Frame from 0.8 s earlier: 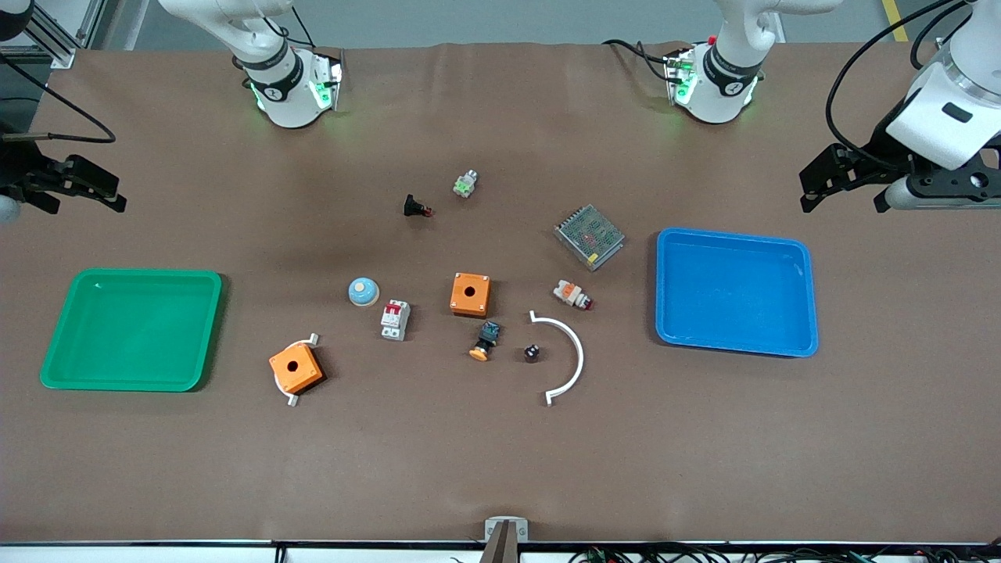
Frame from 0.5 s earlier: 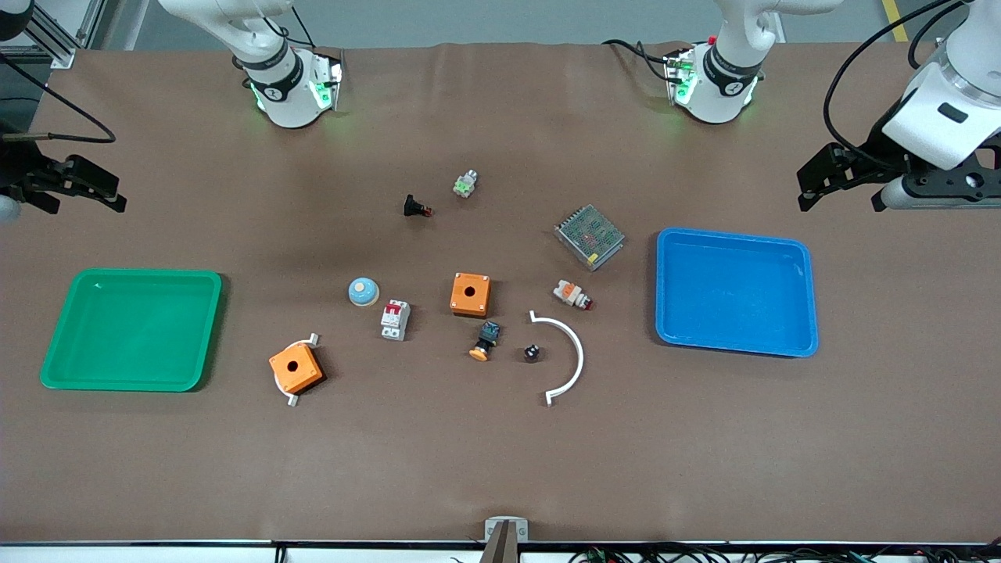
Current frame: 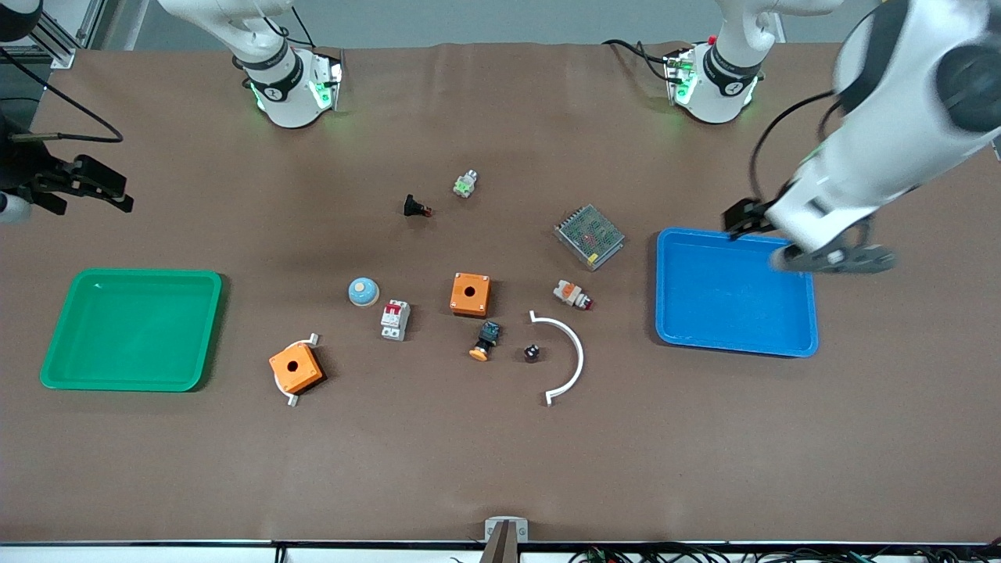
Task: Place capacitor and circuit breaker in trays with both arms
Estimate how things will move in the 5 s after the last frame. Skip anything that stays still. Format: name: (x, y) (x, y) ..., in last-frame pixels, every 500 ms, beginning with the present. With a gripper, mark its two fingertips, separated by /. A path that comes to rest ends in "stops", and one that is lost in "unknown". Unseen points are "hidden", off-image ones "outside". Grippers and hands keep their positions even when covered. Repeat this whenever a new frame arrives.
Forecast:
white circuit breaker with red switches: (396, 321) (396, 321) (396, 321) (396, 321) (396, 321) (396, 321) (339, 318) (231, 315) (171, 316) (170, 321) (175, 324)
robot's left gripper: (731, 238)/(791, 239) (579, 307)/(628, 310) (519, 340)/(562, 344) (508, 353)/(546, 356) (514, 355)/(542, 358) (521, 356)/(536, 358) (547, 363)/(563, 362) (631, 357)/(648, 357) (694, 326)/(710, 328) (693, 313)/(708, 315) (688, 320)/(723, 324)
robot's right gripper: (69, 210)/(131, 207) (165, 257)/(220, 254) (299, 292)/(345, 295) (363, 303)/(400, 308) (379, 309)/(413, 313) (382, 315)/(402, 318) (352, 315)/(370, 318) (202, 310)/(223, 308) (142, 318)/(161, 312) (156, 322)/(174, 317) (129, 328)/(170, 314)

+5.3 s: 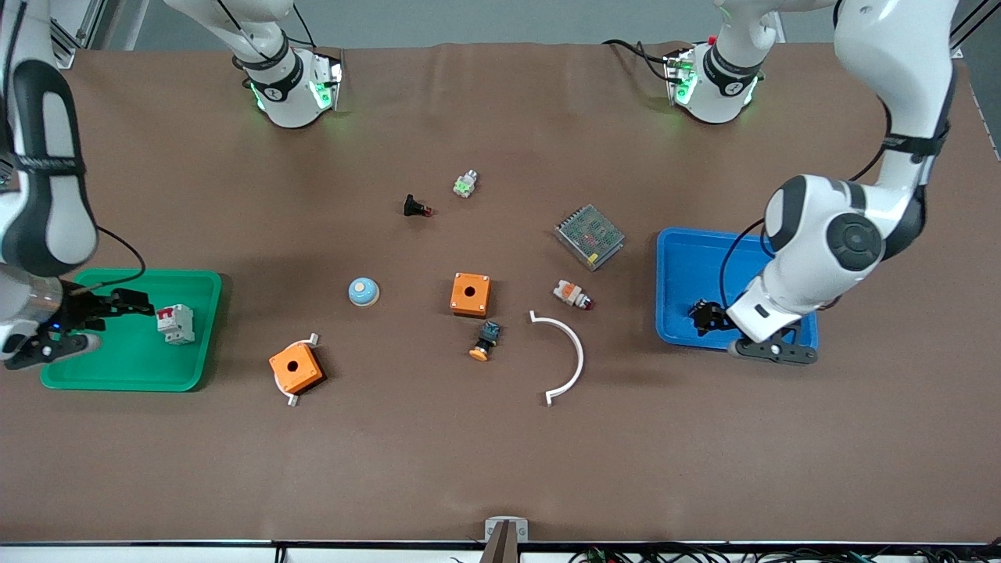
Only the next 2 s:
robot's left gripper: (700, 332)/(746, 338) (744, 330)/(799, 332) (790, 274)/(855, 276) (804, 238)/(874, 243) unknown
robot's right gripper: (105, 326)/(151, 312) (88, 286)/(139, 285) (82, 243)/(139, 244) (74, 217)/(133, 218) unknown

